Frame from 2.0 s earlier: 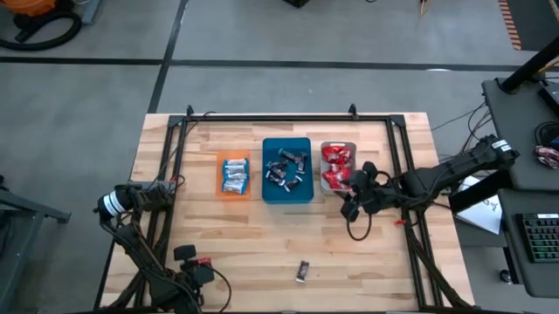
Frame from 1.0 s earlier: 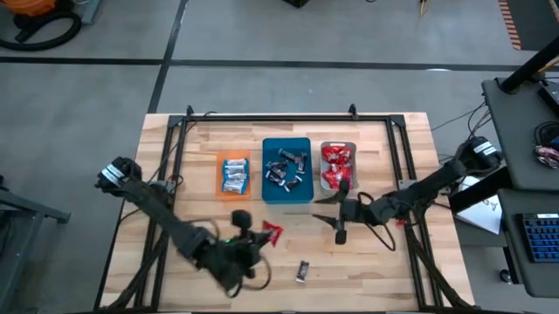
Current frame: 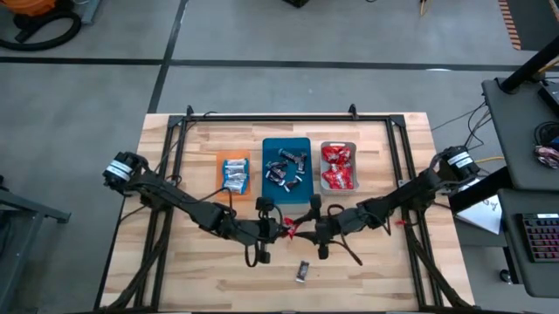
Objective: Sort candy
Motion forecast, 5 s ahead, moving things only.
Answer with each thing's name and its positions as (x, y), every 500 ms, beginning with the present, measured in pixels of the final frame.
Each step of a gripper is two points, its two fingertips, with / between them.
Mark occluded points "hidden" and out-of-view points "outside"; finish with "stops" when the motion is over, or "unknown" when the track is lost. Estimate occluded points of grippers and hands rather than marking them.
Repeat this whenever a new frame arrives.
red wrapped candy: (290, 227) (292, 225) (306, 201) (333, 170) (334, 166) stops
robot's left gripper: (290, 230)/(290, 230) (290, 228)/(290, 229) (282, 211)/(283, 220) (274, 206)/(277, 216) (277, 211)/(280, 221) (295, 239)/(296, 251) (305, 255)/(305, 270) (306, 256)/(307, 270) (306, 259)/(306, 259) (302, 253)/(302, 253) (292, 257)/(293, 264)
robot's right gripper: (292, 233)/(291, 223) (292, 229)/(292, 229) (307, 192)/(307, 192) (342, 155)/(342, 155) (338, 157)/(344, 153) (331, 192)/(335, 185) (330, 221)/(333, 213) stops

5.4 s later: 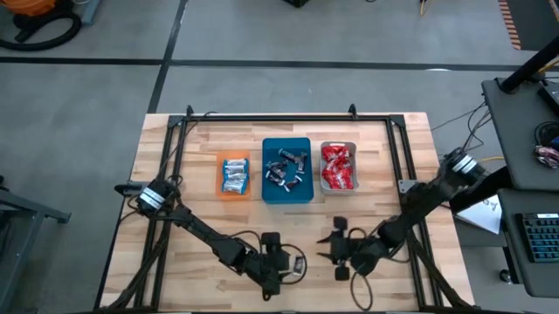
brown and silver candy bar: (299, 266) (298, 266) (296, 266) (294, 267) (292, 268) (292, 268) (293, 225) (286, 173) (287, 166) stops
robot's left gripper: (290, 255)/(291, 271) (275, 253)/(275, 267) (274, 256)/(274, 271) (275, 255)/(276, 269) (277, 256)/(277, 270) (273, 252)/(274, 266) (258, 239)/(260, 254) (250, 215)/(253, 229) (258, 196)/(259, 211) (238, 167)/(239, 182) (229, 165)/(230, 178)
robot's right gripper: (319, 251)/(319, 242) (303, 268)/(303, 253) (299, 273)/(301, 251) (293, 274)/(296, 255) (289, 273)/(289, 264) (288, 268)/(288, 268) (291, 237)/(291, 237) (291, 171)/(291, 171) (293, 166)/(297, 158) (309, 173)/(310, 162) (335, 179)/(335, 168)

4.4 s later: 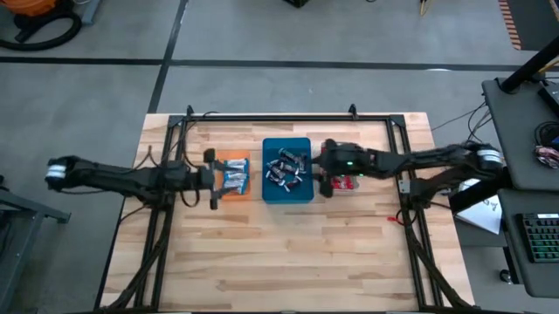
robot's left gripper: (241, 172)/(242, 187) (230, 163)/(232, 177) (229, 165)/(231, 178) (231, 171)/(234, 180) (221, 180)/(218, 190) (212, 183)/(205, 194) (215, 185)/(208, 196) (218, 187)/(212, 198) (221, 189)/(215, 200) (223, 190)/(218, 201) (225, 192)/(221, 203)
robot's right gripper: (302, 174)/(304, 163) (330, 177)/(331, 166) (347, 184)/(347, 172) (353, 184)/(353, 172) (352, 185)/(352, 173) (352, 187)/(351, 176) (352, 187)/(351, 176) (352, 185)/(352, 174) (350, 181)/(351, 170) (351, 189)/(350, 178) (351, 190)/(350, 178)

